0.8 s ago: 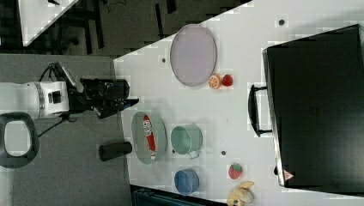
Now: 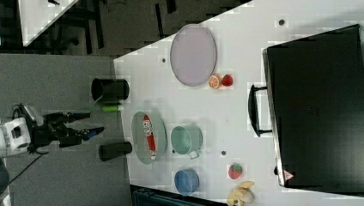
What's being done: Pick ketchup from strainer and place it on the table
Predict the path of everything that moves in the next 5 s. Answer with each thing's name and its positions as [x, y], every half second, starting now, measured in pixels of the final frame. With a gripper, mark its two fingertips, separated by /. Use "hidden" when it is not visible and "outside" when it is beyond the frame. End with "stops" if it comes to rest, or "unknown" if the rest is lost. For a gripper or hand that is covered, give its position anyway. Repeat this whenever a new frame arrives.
red ketchup bottle: [150, 135] [150, 135] [150, 135] [150, 135] [150, 136] [149, 136] [145, 138] [148, 131] [155, 118] [162, 105] [193, 105]
black robot gripper: [104, 129]/[90, 115] [115, 133]/[104, 124] [126, 137]/[118, 134] [138, 140]/[132, 142] [148, 138]/[143, 139] [154, 137]/[149, 137] [152, 138]/[146, 138] [155, 133]/[148, 130] [162, 123]/[154, 117] [169, 113]/[159, 103] [198, 116]/[188, 103]

